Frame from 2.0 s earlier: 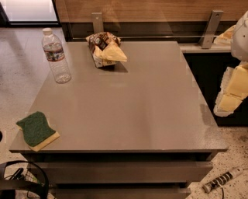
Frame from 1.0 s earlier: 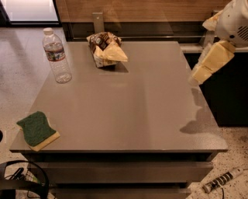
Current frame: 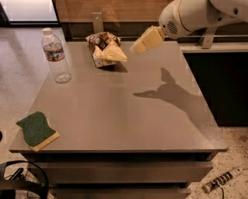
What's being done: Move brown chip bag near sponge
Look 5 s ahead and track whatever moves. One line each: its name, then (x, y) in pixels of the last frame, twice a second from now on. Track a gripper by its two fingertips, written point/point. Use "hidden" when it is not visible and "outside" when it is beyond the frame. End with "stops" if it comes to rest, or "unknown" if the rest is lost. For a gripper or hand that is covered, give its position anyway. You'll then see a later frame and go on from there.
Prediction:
brown chip bag: (105, 50) (105, 50) (105, 50) (105, 50) (105, 50) (103, 48) (101, 46) stops
robot gripper: (132, 51)/(161, 16) (129, 53)/(157, 20) (120, 58)/(144, 30) (115, 62)/(137, 36) (109, 61)/(131, 37) (104, 56)/(127, 34) (100, 52)/(124, 31) (111, 53)/(133, 29) (121, 52)/(142, 26) (116, 47)/(137, 21) (105, 46)/(127, 21)

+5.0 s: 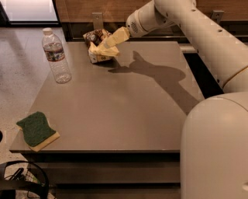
brown chip bag: (101, 46) (101, 46) (101, 46) (100, 44) (99, 43) (97, 42) (96, 42) (98, 40) (104, 35) (113, 26) (123, 23)
robot gripper: (105, 46)/(127, 21) (98, 46)/(120, 23) (97, 52)/(117, 28) (94, 53)/(112, 32) (94, 53)/(107, 36) (96, 51)/(103, 40) (96, 51)/(100, 43) (99, 48)/(102, 41) (105, 40)/(108, 34) (114, 31)/(116, 25) (124, 29)/(127, 21)

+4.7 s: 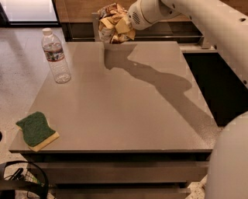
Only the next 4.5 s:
brown chip bag: (116, 24) (127, 22) (131, 26) (130, 34) (118, 54) (111, 71) (102, 85) (96, 92) (96, 92) (97, 106)
robot gripper: (117, 30)/(119, 23) (128, 28)/(130, 21) (131, 33)/(134, 25) (131, 41)/(134, 33) (122, 63)/(125, 54) (117, 79)/(120, 70) (111, 91)/(114, 81) (106, 97)/(109, 88) (105, 97)/(108, 88) (101, 106)/(109, 79)

